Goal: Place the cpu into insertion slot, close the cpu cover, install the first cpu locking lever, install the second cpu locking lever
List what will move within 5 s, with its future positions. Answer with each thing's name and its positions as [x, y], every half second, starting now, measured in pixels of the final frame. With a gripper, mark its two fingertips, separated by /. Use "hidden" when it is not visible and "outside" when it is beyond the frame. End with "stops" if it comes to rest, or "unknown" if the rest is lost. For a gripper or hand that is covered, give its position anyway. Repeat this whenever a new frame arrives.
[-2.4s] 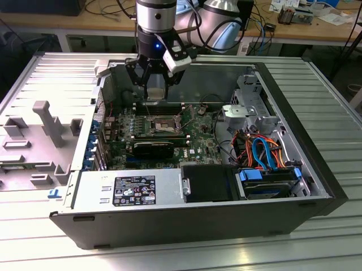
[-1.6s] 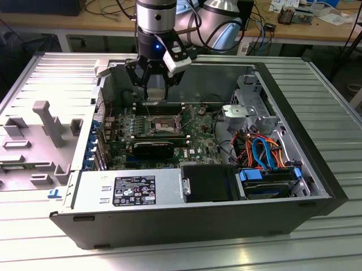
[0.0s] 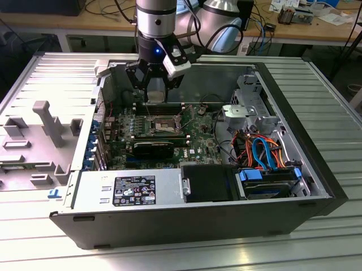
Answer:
silver square CPU: [156, 97] [156, 98] [156, 98] [156, 99] [157, 101] [158, 102] [159, 103] [160, 105] stops
gripper: [164, 100]/[147, 100] [164, 100]/[147, 101] [164, 101]/[147, 101] [164, 102]/[147, 103] [165, 104]/[148, 104] [167, 105]/[150, 106] [168, 106]/[151, 107] [168, 108]/[151, 108] stops

